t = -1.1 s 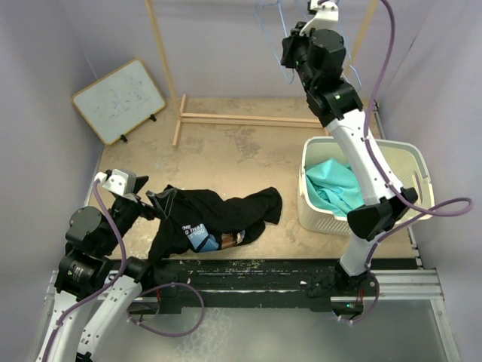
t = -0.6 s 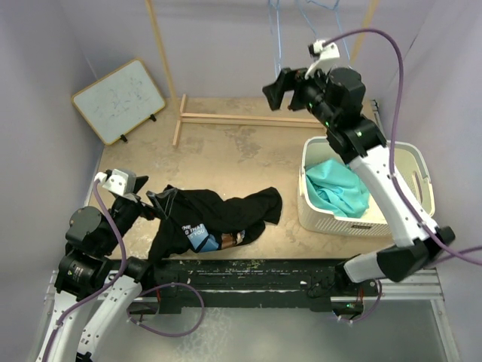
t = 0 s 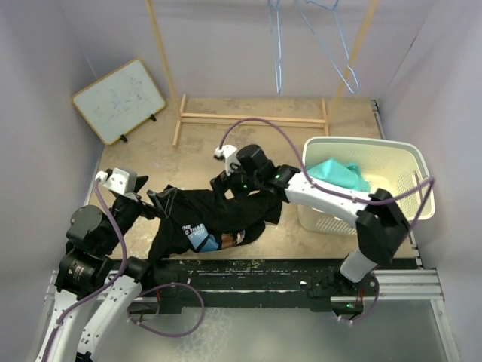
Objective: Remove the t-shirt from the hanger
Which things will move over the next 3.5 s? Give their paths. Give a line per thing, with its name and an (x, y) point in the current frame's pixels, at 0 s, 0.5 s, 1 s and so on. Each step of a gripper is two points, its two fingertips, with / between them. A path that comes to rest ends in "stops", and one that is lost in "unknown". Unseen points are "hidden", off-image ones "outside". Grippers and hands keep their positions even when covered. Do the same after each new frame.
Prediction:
black printed t-shirt: (212, 220) (212, 220) (211, 220) (235, 198) (324, 139) (374, 165) (361, 173) (340, 179)
robot's right gripper: (213, 207)/(229, 191) (201, 234)/(213, 213) (199, 252)/(209, 231) (221, 193)/(222, 193) (357, 111)/(357, 111) (411, 115)/(411, 115) (370, 121)/(376, 122) (323, 143)/(356, 145)

